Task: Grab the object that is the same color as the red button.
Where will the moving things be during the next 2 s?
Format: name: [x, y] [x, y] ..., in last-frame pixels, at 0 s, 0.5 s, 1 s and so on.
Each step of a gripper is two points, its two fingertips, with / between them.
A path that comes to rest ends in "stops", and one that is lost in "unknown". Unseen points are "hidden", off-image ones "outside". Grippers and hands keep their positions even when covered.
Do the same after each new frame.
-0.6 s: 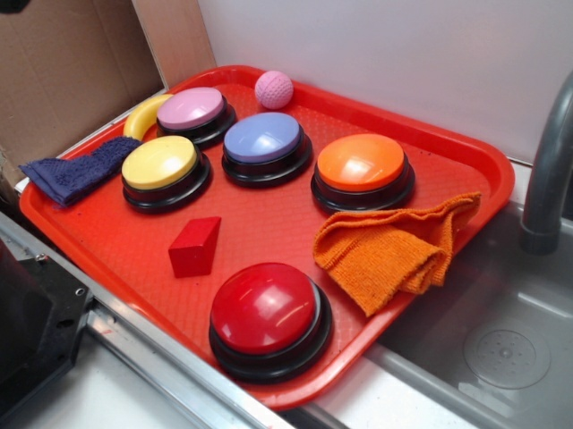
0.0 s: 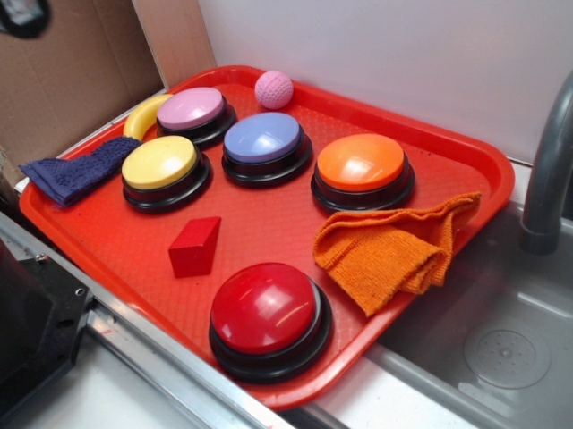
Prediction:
red wedge block: [194, 247] [194, 247] [194, 247] [189, 247] [171, 228]
robot's right gripper: outside/[44, 25] [73, 115]/[142, 113] [137, 206]/[208, 203] [163, 256]/[231, 255] [165, 246]/[215, 246]

